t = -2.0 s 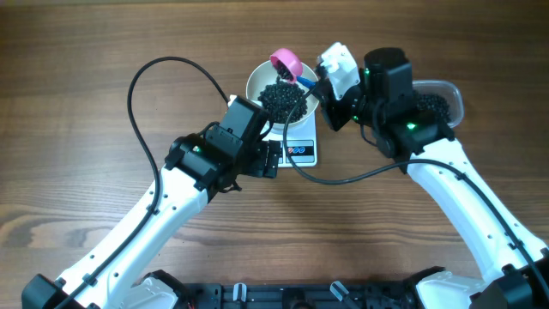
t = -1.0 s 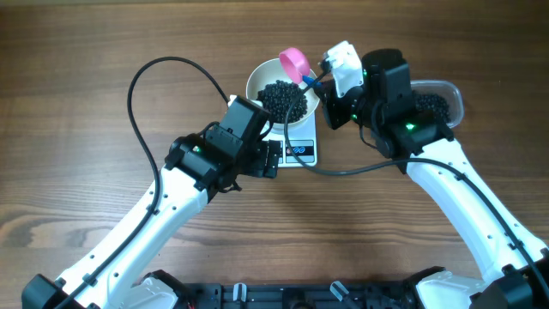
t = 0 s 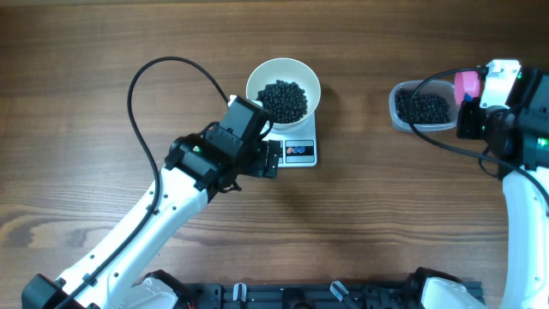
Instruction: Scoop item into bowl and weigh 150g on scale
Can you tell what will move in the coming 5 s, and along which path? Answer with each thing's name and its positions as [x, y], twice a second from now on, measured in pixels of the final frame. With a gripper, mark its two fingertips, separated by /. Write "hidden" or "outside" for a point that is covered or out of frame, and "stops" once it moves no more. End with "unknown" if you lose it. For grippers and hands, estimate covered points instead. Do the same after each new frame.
pink scoop with blue handle: [467, 88] [449, 100] [445, 101] [441, 102] [430, 103] [423, 107] stops
right gripper: [470, 101]/[465, 102] [455, 107]/[449, 108] [451, 107]/[446, 109] [447, 107]/[443, 109] [439, 109]/[435, 111] [434, 113]/[429, 115] [432, 117]/[427, 120] stops

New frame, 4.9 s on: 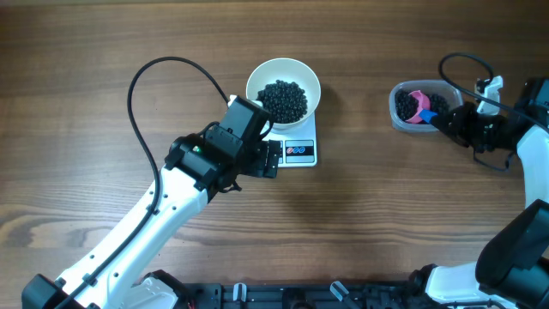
pink scoop with blue handle: [419, 109] [418, 106] [423, 98] [428, 90] [424, 83] [382, 77] [315, 77] [303, 65] [301, 65] [298, 68] [296, 68]
right gripper: [435, 117]/[431, 121] [435, 113]/[431, 118] [443, 109]/[440, 113] [450, 105]/[448, 108] [450, 100]/[448, 103] [412, 92]/[411, 95] [347, 88]/[345, 92] [329, 79]/[326, 83] [323, 81]/[320, 85] stops

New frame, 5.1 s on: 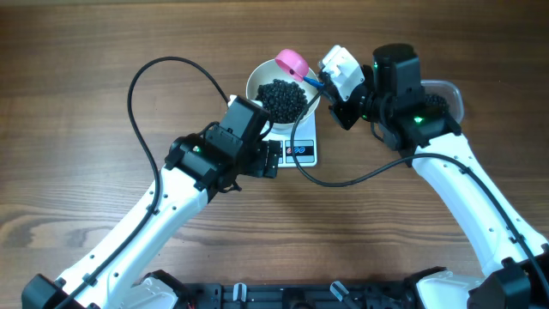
pink scoop with blue handle: [296, 68] [299, 67] [322, 42] [443, 72] [448, 92] [437, 95] [424, 100] [414, 104] stops
right gripper: [323, 84]/[320, 88] [321, 82]/[317, 86] [340, 62]/[336, 66] [449, 88]/[444, 90] [449, 104]/[444, 105] [440, 106]/[435, 107] [430, 109]/[425, 111] [423, 112]/[419, 114] [423, 114]/[418, 116] [425, 114]/[421, 117] [427, 115]/[423, 118]

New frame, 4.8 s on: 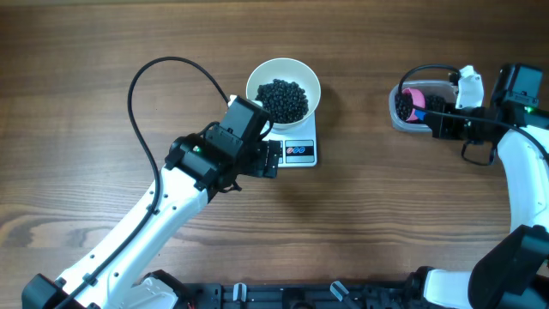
pink scoop with blue handle: [414, 106] [416, 106] [420, 105] [433, 99] [439, 88] [426, 77] [375, 59] [324, 56] [304, 62] [306, 59] [299, 62]
right gripper: [427, 115]/[423, 118] [428, 114]/[424, 118] [435, 113]/[431, 117] [451, 111]/[448, 115] [461, 105]/[459, 109] [453, 97]/[450, 100] [407, 78]/[405, 82] [356, 73]/[354, 78] [332, 77]/[329, 81] [333, 75]/[330, 79] [329, 78]/[326, 82]

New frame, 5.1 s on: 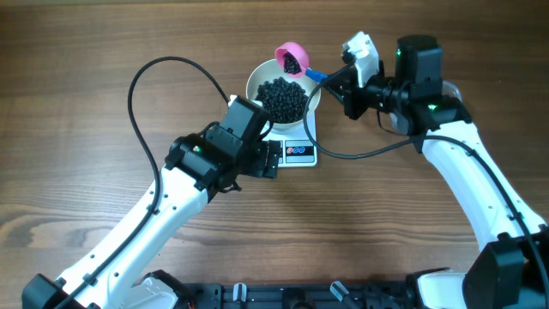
pink scoop with blue handle: [298, 63] [298, 66] [294, 69] [290, 59] [290, 56] [304, 55] [370, 22] [450, 82] [444, 102] [431, 104] [425, 106]
right gripper: [328, 79]/[325, 83] [328, 81]/[325, 86] [323, 83]/[320, 88] [319, 77]/[317, 81] [319, 75]/[317, 79] [331, 74]/[329, 78] [389, 46]/[384, 50] [461, 95]/[456, 99] [453, 110]/[449, 112] [437, 114]/[432, 116] [432, 117]/[427, 119]

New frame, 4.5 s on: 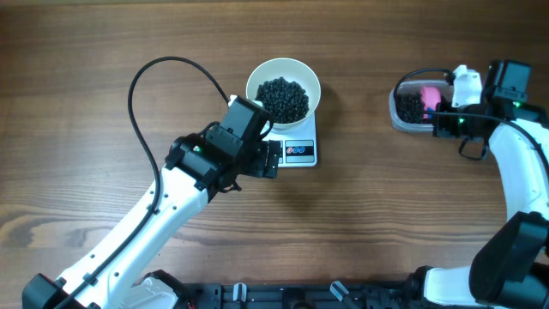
pink scoop with blue handle: [431, 104] [425, 106] [418, 108] [417, 110] [421, 109] [427, 108] [438, 101] [423, 83] [364, 68] [311, 64] [294, 69]
right gripper: [437, 114]/[432, 116] [432, 117]/[427, 119] [427, 119]/[422, 122] [428, 120]/[424, 124] [435, 120]/[432, 124] [444, 119]/[442, 123] [457, 114]/[454, 119] [447, 100]/[445, 104] [394, 84]/[391, 89] [342, 79]/[339, 83] [321, 83]/[319, 87]

